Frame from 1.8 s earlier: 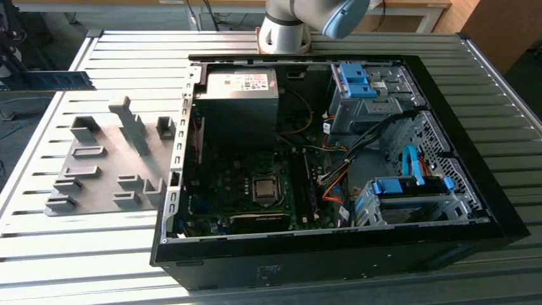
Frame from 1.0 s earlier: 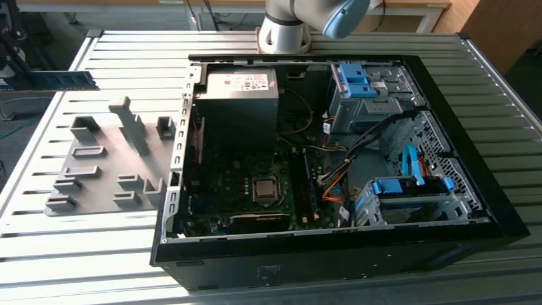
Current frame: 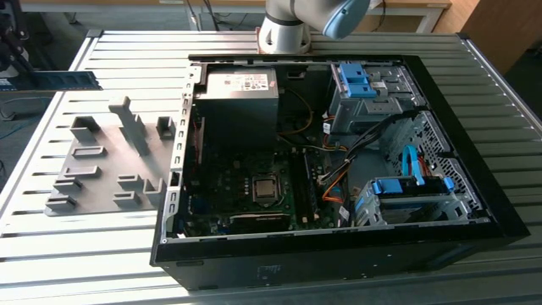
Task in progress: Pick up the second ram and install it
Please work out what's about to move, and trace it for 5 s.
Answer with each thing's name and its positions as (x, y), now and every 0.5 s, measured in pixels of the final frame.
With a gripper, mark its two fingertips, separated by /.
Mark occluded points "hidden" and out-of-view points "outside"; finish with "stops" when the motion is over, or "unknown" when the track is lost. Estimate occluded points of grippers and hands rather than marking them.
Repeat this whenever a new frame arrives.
blue-green RAM stick: (36, 81) (37, 81) (39, 81) (40, 81) (42, 81) (43, 81) (44, 81) (46, 81) stops
gripper: (34, 87)/(33, 89) (36, 87)/(34, 89) (37, 87)/(36, 89) (38, 87)/(37, 89) (40, 87)/(39, 89) (42, 87)/(40, 89) (43, 87)/(42, 89) (45, 87)/(43, 89) stops

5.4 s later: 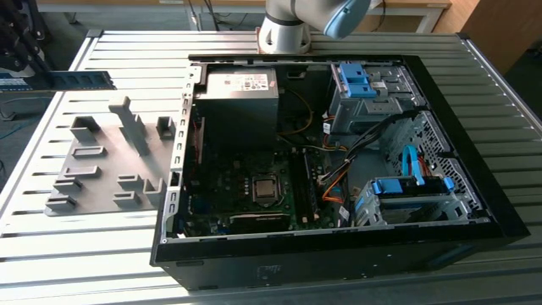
blue-green RAM stick: (50, 81) (51, 81) (52, 81) (52, 81) (54, 81) (55, 81) (56, 81) (58, 81) (61, 81) (64, 81) (67, 81)
gripper: (49, 87)/(48, 89) (50, 87)/(49, 89) (51, 87)/(50, 89) (52, 87)/(50, 89) (53, 87)/(51, 89) (53, 87)/(52, 89) (54, 87)/(53, 89) (55, 87)/(54, 89) (58, 87)/(56, 89) (62, 87)/(61, 89) (65, 87)/(64, 89)

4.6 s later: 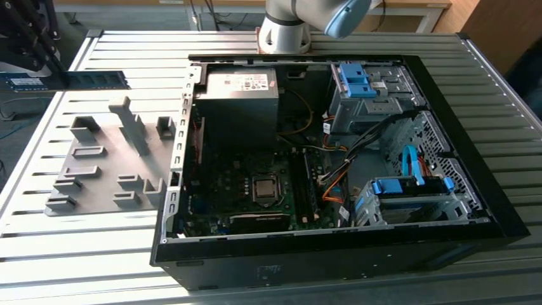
blue-green RAM stick: (65, 81) (68, 81) (69, 81) (70, 81) (73, 81) (75, 81) (77, 81) (79, 81) (80, 81) stops
gripper: (63, 87)/(62, 89) (66, 87)/(65, 89) (68, 87)/(66, 89) (69, 87)/(68, 89) (72, 87)/(71, 89) (73, 87)/(72, 89) (74, 87)/(73, 89) (76, 87)/(75, 89) (78, 86)/(77, 89) stops

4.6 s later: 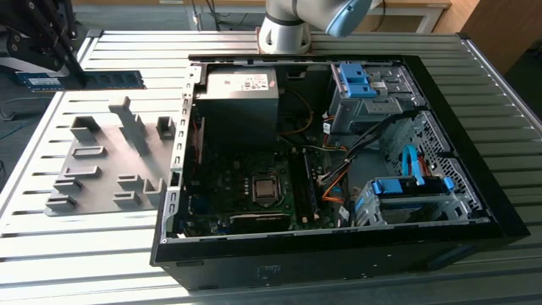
blue-green RAM stick: (82, 80) (84, 80) (85, 80) (87, 80) (89, 80) (91, 80) (94, 80) (96, 80) (100, 80) stops
gripper: (81, 86)/(79, 89) (82, 86)/(81, 89) (83, 86)/(82, 89) (84, 86)/(83, 89) (86, 86)/(85, 89) (88, 86)/(87, 89) (91, 86)/(90, 89) (94, 86)/(93, 89) (98, 86)/(97, 89) stops

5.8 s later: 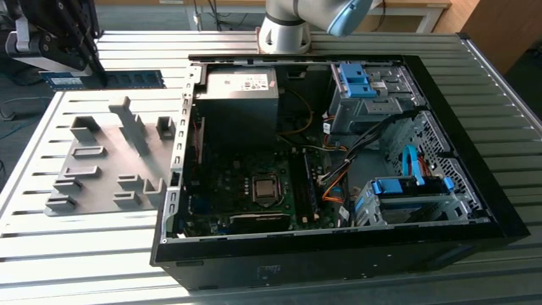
blue-green RAM stick: (105, 80) (106, 80) (107, 80) (108, 80) (109, 80) (111, 80) (112, 80) (113, 80) (115, 80) (118, 80) (121, 80)
gripper: (101, 86)/(100, 89) (102, 86)/(101, 89) (103, 86)/(102, 89) (105, 86)/(104, 89) (106, 86)/(105, 89) (107, 86)/(106, 89) (108, 86)/(107, 88) (110, 86)/(109, 89) (111, 86)/(111, 88) (114, 86)/(113, 88) (116, 86)/(116, 88)

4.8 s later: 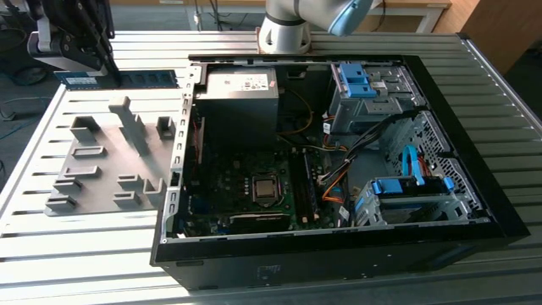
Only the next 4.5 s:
blue-green RAM stick: (119, 80) (124, 80) (129, 80) (135, 80) (138, 80) (141, 80) (143, 80) (145, 80) stops
gripper: (115, 86)/(114, 88) (119, 86)/(118, 88) (124, 86)/(123, 88) (130, 86)/(129, 88) (134, 86)/(133, 88) (136, 86)/(136, 88) (139, 86)/(138, 88) (141, 86)/(140, 88) stops

